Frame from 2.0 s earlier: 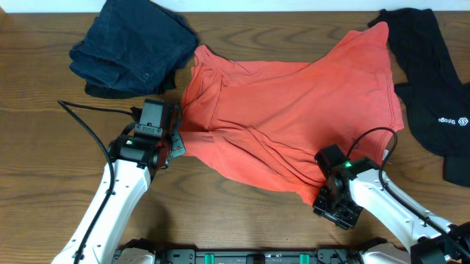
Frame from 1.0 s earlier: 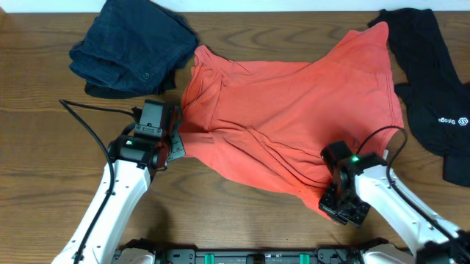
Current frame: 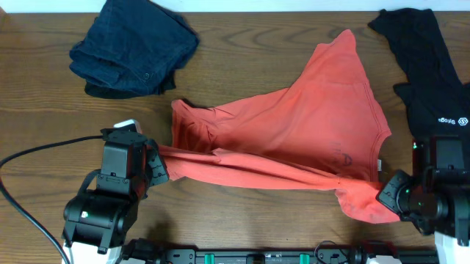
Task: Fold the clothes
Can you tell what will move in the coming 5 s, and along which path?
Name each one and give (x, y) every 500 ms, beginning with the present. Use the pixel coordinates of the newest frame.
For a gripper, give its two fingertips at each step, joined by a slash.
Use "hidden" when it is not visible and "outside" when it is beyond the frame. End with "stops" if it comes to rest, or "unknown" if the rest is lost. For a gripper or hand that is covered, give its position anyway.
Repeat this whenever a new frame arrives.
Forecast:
robot's left gripper: (148, 156)/(149, 155) (158, 139)/(159, 138) (170, 125)/(171, 125) (175, 131)/(182, 130) (163, 107)/(195, 106) (179, 103)/(206, 114) (187, 99)/(208, 113) (192, 100)/(206, 113) (200, 98)/(201, 99) (191, 96)/(206, 110) (192, 103)/(205, 117)
robot's right gripper: (393, 194)/(393, 194) (382, 158)/(382, 158) (367, 140)/(367, 140) (349, 131)/(367, 137) (347, 97)/(375, 104) (344, 97)/(372, 103) stops

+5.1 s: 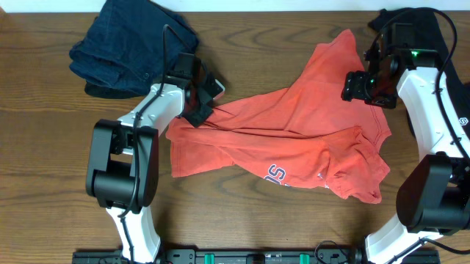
red t-shirt: (301, 132) (298, 127) (295, 119) (295, 120) (295, 120) (295, 120) (295, 120) (295, 120) (295, 120) (297, 121) (301, 124)
robot's left gripper: (194, 107)/(203, 118) (199, 93)/(200, 94) (198, 81)/(199, 83) (195, 84)/(200, 88) (197, 83)/(197, 83) (189, 77)/(201, 81) (184, 80)/(197, 78) (185, 76)/(197, 73) (192, 76)/(193, 76) (180, 79)/(181, 79) (172, 125)/(173, 125)

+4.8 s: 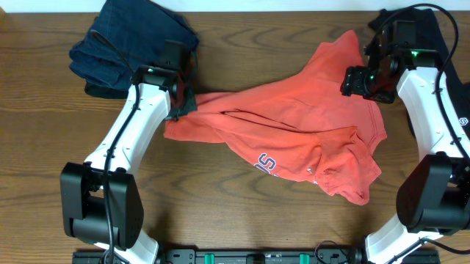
red t-shirt: (300, 122) (301, 126) (301, 126) (301, 126) (301, 126) (302, 129) (304, 130) (295, 140) stops
robot's left gripper: (175, 112)/(176, 112) (173, 127)/(174, 127) (175, 121)/(175, 121) (175, 119)/(176, 119) (176, 116)/(176, 116) (176, 115)/(177, 115) (175, 117)/(176, 117) (175, 118)/(176, 118) (175, 129)/(176, 129) (162, 133)/(180, 131) (164, 115)/(187, 117)
robot's right gripper: (342, 88)/(368, 93) (343, 74)/(366, 78) (338, 47)/(361, 49) (329, 38)/(349, 40) (337, 38)/(337, 38) (354, 40)/(354, 40) (356, 48)/(356, 48) (356, 101)/(356, 101) (356, 126)/(356, 126) (351, 127)/(368, 131) (348, 126)/(367, 130)

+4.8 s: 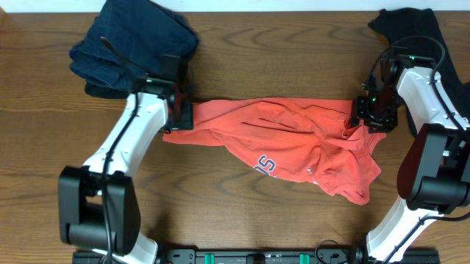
red t-shirt: (295, 140) (295, 140) (295, 140) (285, 138) (273, 136) (272, 136) (288, 139) stops
robot's left gripper: (159, 122)/(184, 121) (164, 120)/(187, 122) (174, 124)/(194, 126) (182, 122)/(183, 122) (153, 111)/(154, 111) (201, 110)/(202, 110) (247, 120)/(248, 121) (234, 120)/(265, 131) (220, 95)/(251, 105) (244, 109)/(273, 125) (247, 129)/(274, 147)
robot's right gripper: (349, 126)/(368, 131) (347, 126)/(366, 130) (347, 126)/(367, 130) (344, 123)/(364, 128) (343, 121)/(363, 126) (341, 121)/(361, 126) stops

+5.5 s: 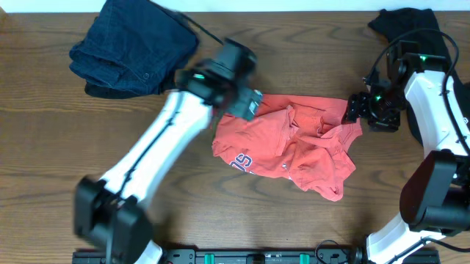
red t-shirt: (290, 139) (289, 140) (289, 140) (294, 136) (300, 132) (303, 130) (321, 128) (322, 130) (305, 134) (296, 136) (295, 135)
robot's left gripper: (215, 88)/(249, 101) (175, 79)/(211, 85) (174, 82)/(210, 88) (174, 83)/(210, 89) (174, 83)/(210, 89) (174, 84)/(210, 90) (162, 84)/(198, 88) (140, 86)/(177, 86) stops
robot's right gripper: (342, 122)/(368, 128) (321, 143)/(348, 150) (330, 150)/(358, 155) (332, 144)/(358, 149) (343, 132)/(363, 138) (345, 132)/(345, 132) (366, 124)/(366, 124) (388, 103)/(388, 103) (303, 111)/(303, 111) (272, 136)/(287, 132) (310, 124)/(336, 122)

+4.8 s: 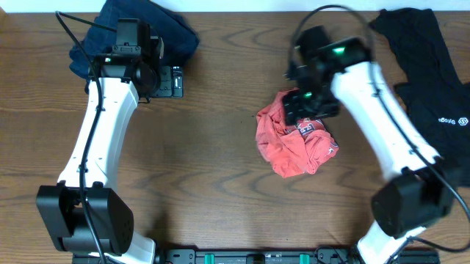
red t-shirt: (295, 135) (295, 135) (293, 138) (291, 138) (290, 137) (290, 136) (289, 136) (287, 135) (286, 134) stops
robot's left gripper: (140, 86)/(177, 86) (140, 86)/(177, 85) (140, 84)/(177, 83) (140, 83)/(177, 82) (140, 83)/(177, 82) (140, 83)/(177, 82) (139, 82)/(176, 81) (131, 81)/(168, 79) (120, 83)/(157, 79) stops
robot's right gripper: (290, 121)/(316, 117) (310, 139)/(317, 139) (275, 147)/(275, 147) (247, 166)/(261, 156) (276, 117)/(297, 112) (288, 120)/(309, 120) (294, 113)/(294, 113) (260, 95)/(260, 95) (236, 125)/(260, 120) (266, 154)/(282, 147) (270, 163)/(270, 163)

